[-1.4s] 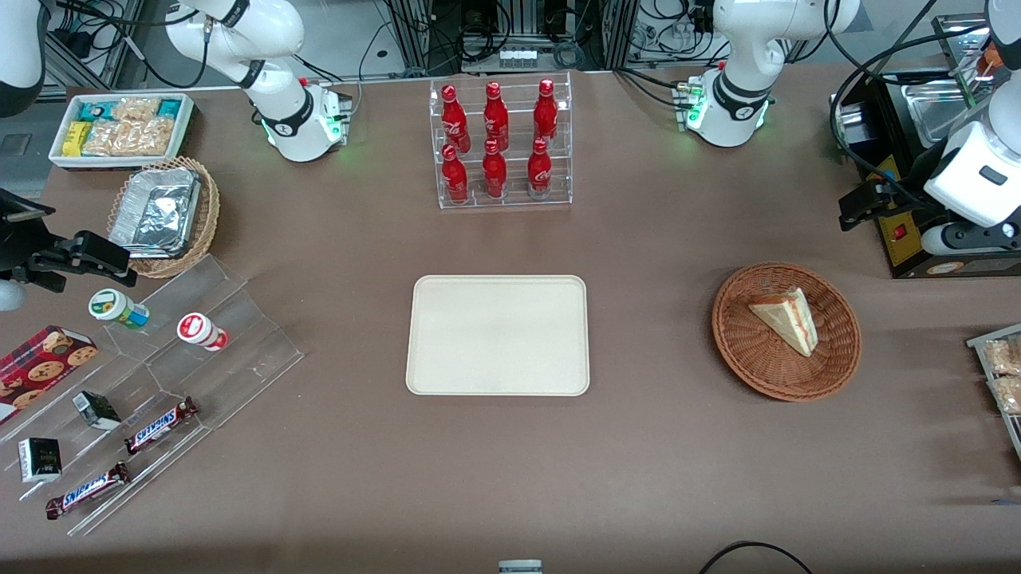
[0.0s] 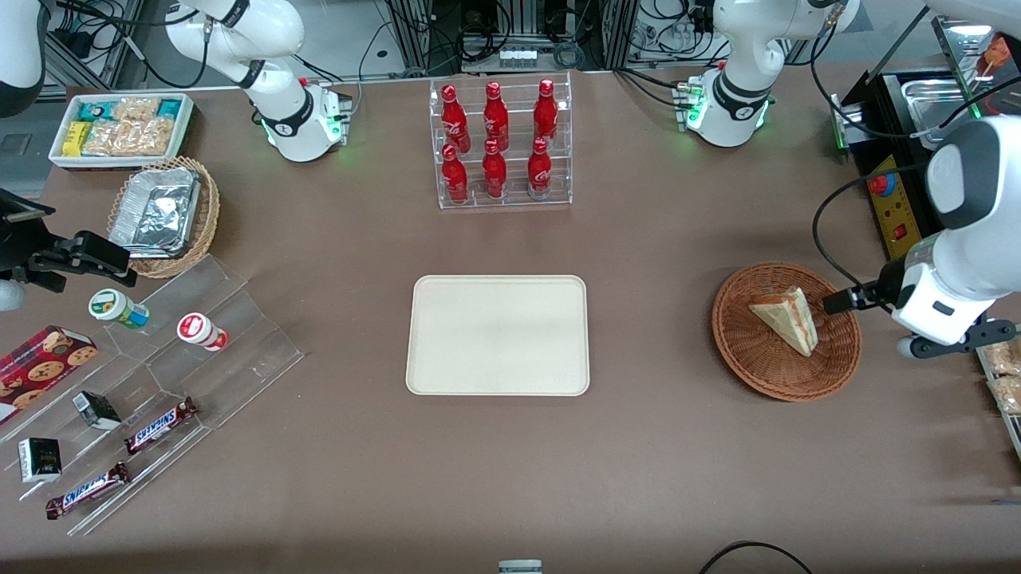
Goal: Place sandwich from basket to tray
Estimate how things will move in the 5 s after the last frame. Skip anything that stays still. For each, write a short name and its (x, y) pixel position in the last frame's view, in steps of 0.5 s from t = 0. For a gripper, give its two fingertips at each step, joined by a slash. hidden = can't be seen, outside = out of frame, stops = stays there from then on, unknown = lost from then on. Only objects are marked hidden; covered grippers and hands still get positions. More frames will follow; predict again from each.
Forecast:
triangular sandwich: (786, 319) (786, 319) (786, 319) (786, 319) (786, 319) (786, 319) (778, 317) (731, 318) (645, 327) (587, 328) (566, 325)
gripper: (829, 307)/(884, 294) (826, 326)/(871, 306) (807, 334)/(842, 307) (796, 335)/(824, 305) (781, 328)/(809, 299) (778, 322)/(797, 303) (772, 316)/(778, 310) (742, 306)/(750, 300) (633, 316)/(642, 311) (570, 310)/(580, 307) (563, 309)/(572, 309)

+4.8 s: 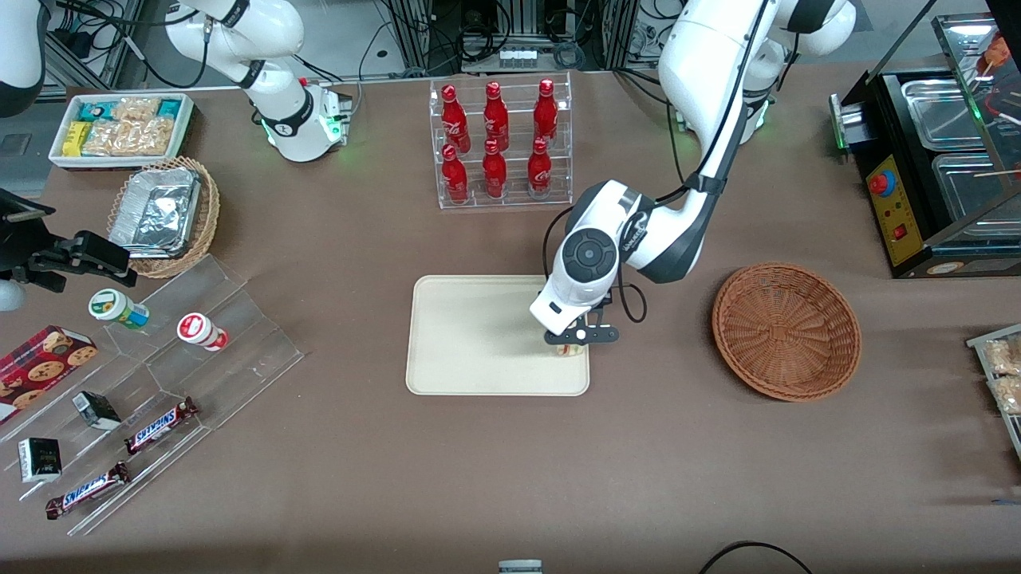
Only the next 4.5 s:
gripper: (567, 308)/(576, 307) (561, 311)/(570, 311) (559, 319)/(570, 319) (551, 321)/(576, 321) (540, 330)/(583, 325) (620, 336)/(669, 330) (697, 323)/(752, 322) (749, 284)/(808, 283) (797, 250)/(859, 245) (814, 248)/(875, 242)

